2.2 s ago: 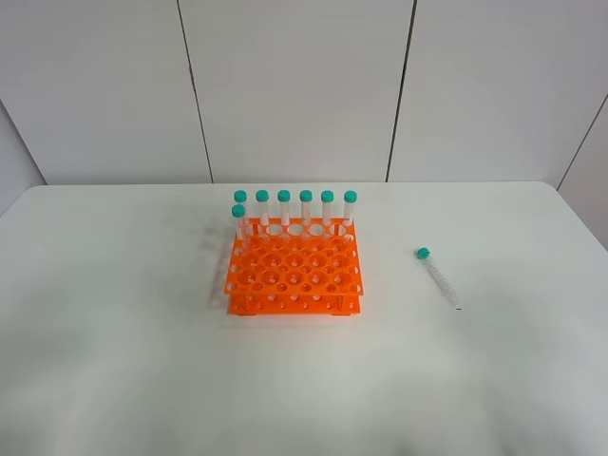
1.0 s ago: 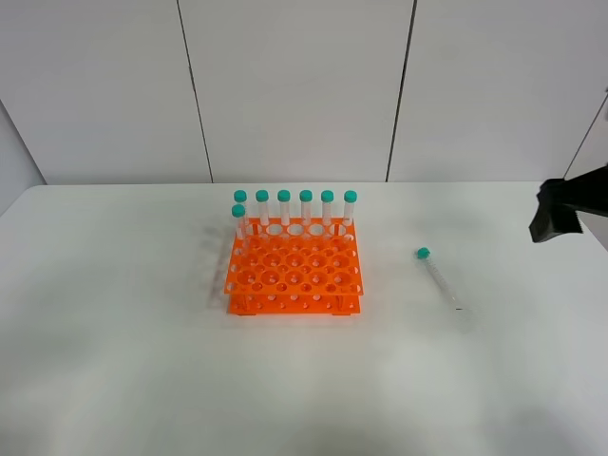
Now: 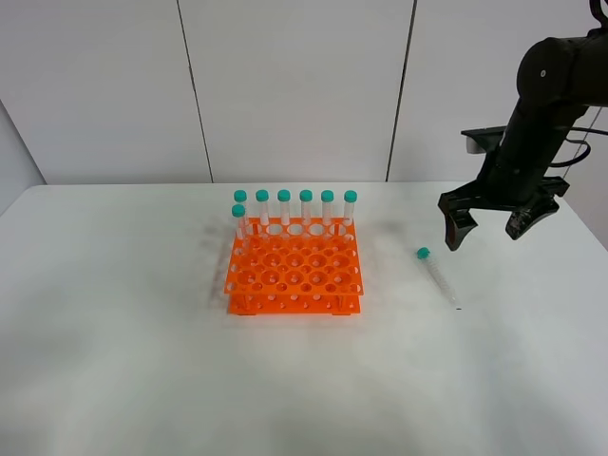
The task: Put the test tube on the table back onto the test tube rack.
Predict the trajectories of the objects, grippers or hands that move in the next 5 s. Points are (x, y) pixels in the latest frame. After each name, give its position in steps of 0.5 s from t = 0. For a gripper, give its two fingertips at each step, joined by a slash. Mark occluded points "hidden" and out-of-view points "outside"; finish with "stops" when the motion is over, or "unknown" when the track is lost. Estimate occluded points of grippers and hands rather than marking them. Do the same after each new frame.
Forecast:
clear test tube with teal cap: (438, 276) (438, 276) (438, 276) (438, 276) (438, 276) (438, 276) (441, 276) (451, 252) (492, 216) (466, 228) (390, 269)
right gripper: (452, 250)/(514, 238) (445, 253)/(504, 241) (437, 258)/(494, 247) (430, 269)/(486, 262) (424, 285)/(478, 278) (422, 288)/(474, 281) (432, 291)/(465, 286) (445, 271)/(462, 267) (488, 238)/(501, 234) (465, 250)/(484, 259) (392, 289)/(420, 318)

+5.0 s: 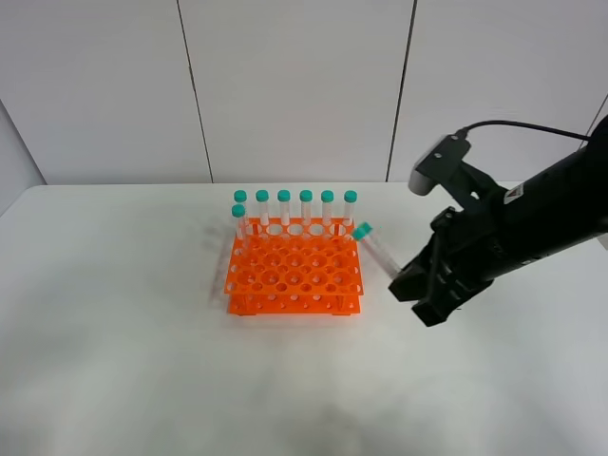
clear test tube with teal cap: (391, 270) (374, 257) (357, 244) (340, 230) (340, 228) (330, 241) (322, 252) stops
left gripper: outside outside outside (67, 178)/(15, 199) (214, 170)/(181, 193) (306, 181)/(274, 205) (327, 187)/(295, 209) (327, 192)/(296, 211) (326, 194)/(297, 212) (320, 199)/(299, 213) (314, 201)/(301, 211)
right gripper: (393, 290)/(422, 319) (374, 278)/(405, 308) (355, 265)/(388, 297) (336, 253)/(371, 286) (335, 251)/(369, 283) (326, 263)/(361, 296) (318, 274)/(354, 306) (318, 274)/(353, 303) (318, 274)/(353, 305) (318, 277)/(355, 309) (313, 279)/(358, 310)

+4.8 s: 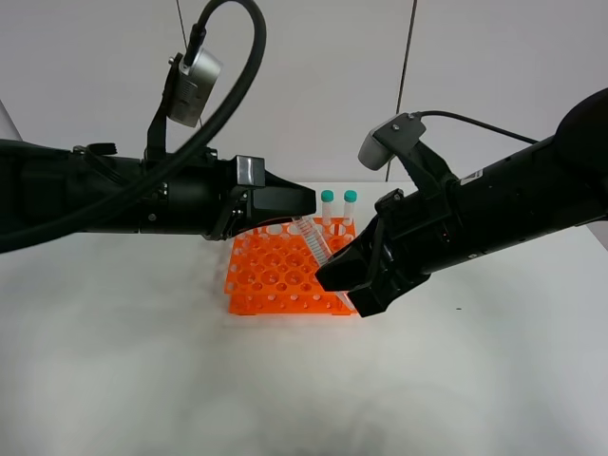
clear test tube with teal cap: (322, 254) (321, 254) (320, 254) (319, 254) (319, 254) (319, 254) (319, 254) (319, 254) (319, 254) (319, 253) (320, 230)
left gripper: (314, 201)/(301, 211) (314, 201)/(301, 211) (314, 200)/(301, 211) (314, 200)/(301, 211) (314, 200)/(301, 211) (314, 200)/(301, 211) (314, 200)/(301, 211) (314, 200)/(301, 211) (314, 200)/(301, 211) (314, 199)/(301, 210) (308, 172)/(294, 186)
right gripper: (318, 278)/(357, 312) (305, 280)/(358, 308) (311, 258)/(380, 280) (416, 220)/(478, 227) (510, 243)/(587, 239) (535, 286)/(606, 279) (562, 345)/(606, 350) (599, 370)/(606, 381) outside outside outside

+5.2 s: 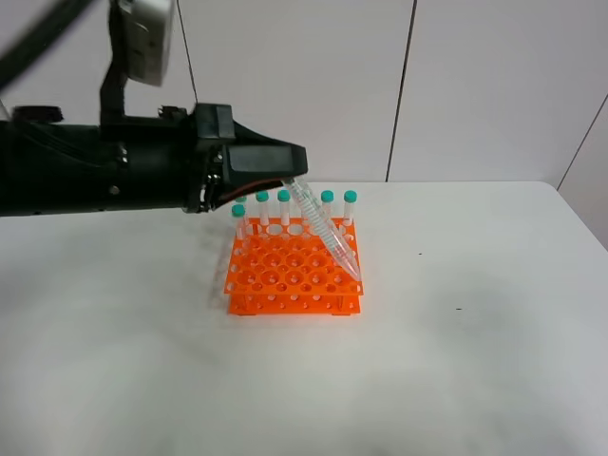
clear test tube with teal cap: (320, 221) (258, 178) (268, 186) (277, 194) (287, 202) (277, 206) (267, 209) (259, 212) (260, 216) (260, 219) (261, 223)
left gripper: (306, 161)/(291, 177) (244, 116)/(233, 127) (266, 143)/(254, 146) (288, 169)/(276, 166) (310, 196)/(297, 185) (298, 196)/(285, 187) (287, 197)/(273, 189) (278, 198)/(263, 191) (279, 201)/(264, 194) (280, 204)/(265, 197) (281, 208)/(266, 201)

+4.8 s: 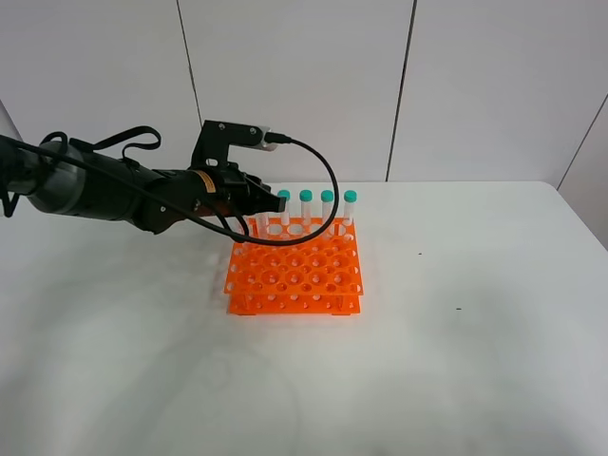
clear test tube with teal cap: (260, 220) (261, 226) (263, 231) stops
left gripper: (280, 205)/(266, 199) (282, 212)/(267, 205) (283, 219)/(268, 212) (283, 210)/(269, 199) (270, 162)/(253, 152) (233, 192)/(230, 176) (178, 230)/(154, 216) (113, 237)/(60, 235) (96, 248)/(42, 249) outside outside

